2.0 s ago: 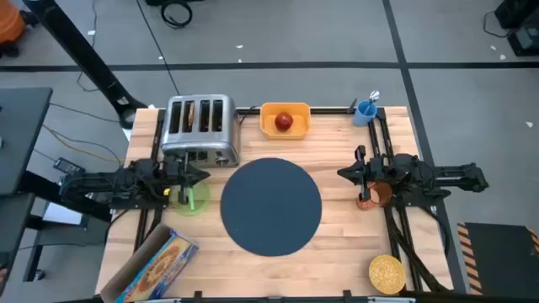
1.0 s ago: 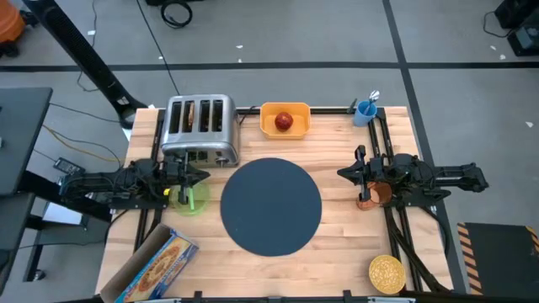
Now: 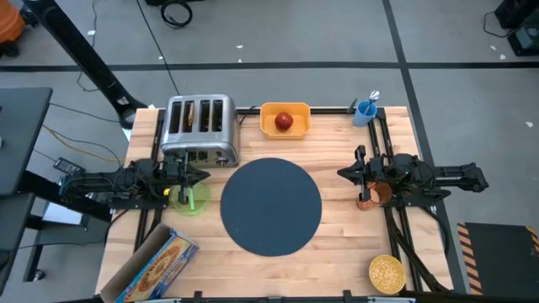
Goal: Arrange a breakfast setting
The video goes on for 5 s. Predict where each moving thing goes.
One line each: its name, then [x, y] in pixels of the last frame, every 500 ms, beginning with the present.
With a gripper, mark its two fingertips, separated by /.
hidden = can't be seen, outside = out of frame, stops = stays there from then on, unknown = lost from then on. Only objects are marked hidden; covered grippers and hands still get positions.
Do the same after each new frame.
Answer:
robot's left gripper: [210, 174]/[210, 175] [210, 174]/[210, 175] [210, 172]/[210, 173] [201, 158]/[201, 160] [194, 138]/[194, 140] [189, 129]/[189, 130] [207, 148]/[207, 149] [220, 161]/[220, 163] [221, 164]/[221, 165] [221, 167]/[221, 168] [221, 168]/[221, 169]
robot's right gripper: [336, 171]/[336, 171] [337, 170]/[337, 169] [340, 163]/[340, 162] [344, 152]/[344, 151] [331, 136]/[330, 135] [313, 183]/[312, 183] [318, 260]/[318, 260] [356, 280]/[356, 280] [352, 276]/[357, 275] [326, 267]/[338, 268] [326, 269]/[338, 270]

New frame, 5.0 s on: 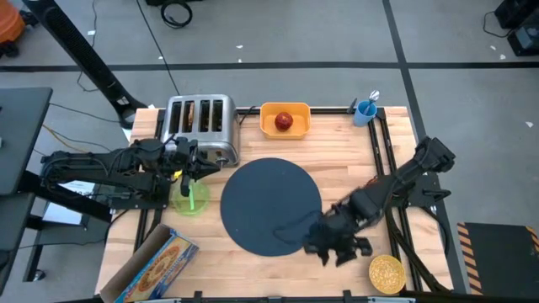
yellow patterned bowl: [387, 274] [387, 274] [387, 274] [380, 271] [360, 261] [330, 244] [301, 220] [272, 197] stops
robot's right gripper: [326, 269]/[338, 270] [358, 296]/[372, 292] [363, 283]/[374, 276] [363, 282]/[369, 278] [356, 276]/[357, 276] [322, 253]/[322, 252] [282, 214]/[281, 213] [283, 211]/[282, 210] [282, 211]/[281, 210] [278, 214]/[275, 209] [276, 214]/[273, 208]

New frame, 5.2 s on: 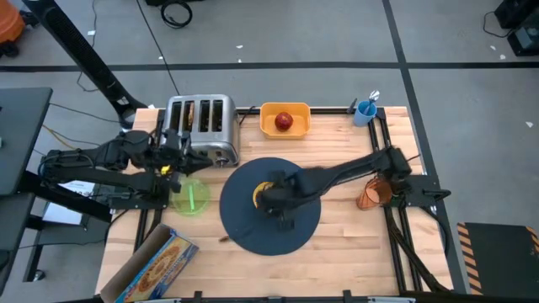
blue cereal box: [152, 268] [152, 268] [152, 268] [152, 268] [152, 268] [152, 268] [152, 268] [152, 268] [152, 268] [152, 268] [181, 261]
robot's left gripper: [214, 161]/[214, 163] [199, 167]/[198, 168] [208, 206]/[208, 207] [175, 262]/[175, 262] [94, 301]/[94, 301] [111, 282]/[111, 282] [126, 272]/[129, 280] [142, 256]/[146, 266] [162, 245]/[167, 254] [160, 255]/[163, 260] [188, 257]/[188, 257]
robot's right gripper: [271, 205]/[270, 198] [275, 165]/[279, 157] [283, 184]/[285, 176] [295, 200]/[298, 193] [288, 198]/[291, 192] [284, 199]/[287, 192] [289, 219]/[292, 213] [292, 230]/[294, 224] [292, 230]/[294, 224] [290, 243]/[289, 236] [290, 237]/[289, 227]

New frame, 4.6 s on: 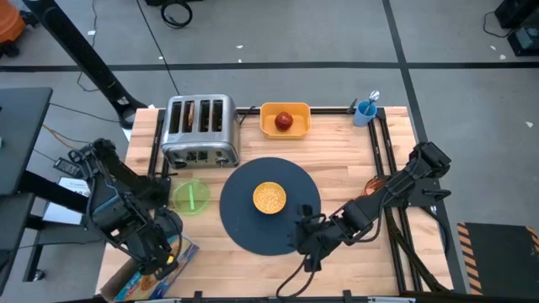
blue cereal box: [152, 268] [189, 259] [206, 250] [223, 240] [228, 224] [227, 226] [226, 222] [227, 219] [227, 214] [250, 213] [290, 210]
robot's left gripper: [164, 256]/[165, 258] [197, 250]/[197, 250] [210, 248]/[210, 248] [210, 240]/[210, 240] [207, 223]/[207, 223] [202, 223]/[202, 223] [204, 215]/[204, 215] [206, 207]/[206, 207] [205, 202]/[204, 206] [165, 189]/[158, 196] [183, 164]/[182, 171]
robot's right gripper: [286, 244]/[286, 237] [299, 234]/[299, 222] [287, 263]/[288, 242] [284, 261]/[285, 239] [276, 253]/[277, 231] [274, 247]/[272, 226] [273, 231]/[269, 210] [272, 223]/[269, 209] [271, 221]/[269, 208] [292, 224]/[289, 210] [338, 215]/[335, 202]

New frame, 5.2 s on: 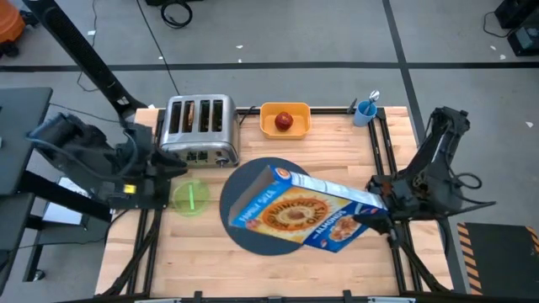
blue cereal box: [307, 209] [334, 220] [330, 207] [324, 195] [318, 197] [312, 196] [309, 195] [311, 190] [309, 185] [304, 188] [303, 190]
robot's left gripper: [189, 166]/[189, 172] [220, 183]/[224, 188] [233, 191]/[237, 195] [231, 194]/[235, 200] [230, 197]/[234, 202] [230, 197]/[234, 202] [230, 197]/[234, 203] [229, 194]/[232, 200] [228, 182]/[231, 188] stops
robot's right gripper: [352, 217]/[348, 203] [373, 218]/[368, 205] [365, 208]/[363, 196] [353, 198]/[354, 187] [345, 199]/[346, 187] [340, 196]/[341, 185] [339, 194]/[340, 183] [341, 190]/[342, 179] [339, 185]/[339, 174] [336, 189]/[334, 177] [335, 188]/[332, 176]

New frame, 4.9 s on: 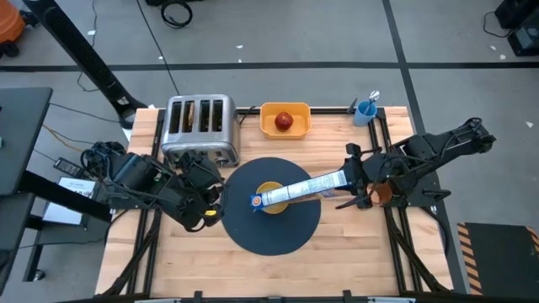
robot's right gripper: [334, 189]/[332, 176] [337, 184]/[335, 172] [337, 185]/[334, 173] [337, 184]/[334, 172] [336, 184]/[333, 172] [336, 184]/[333, 172] [338, 182]/[335, 169] [340, 185]/[337, 173] [339, 185]/[336, 173] [339, 184]/[336, 172] [343, 180]/[341, 168]

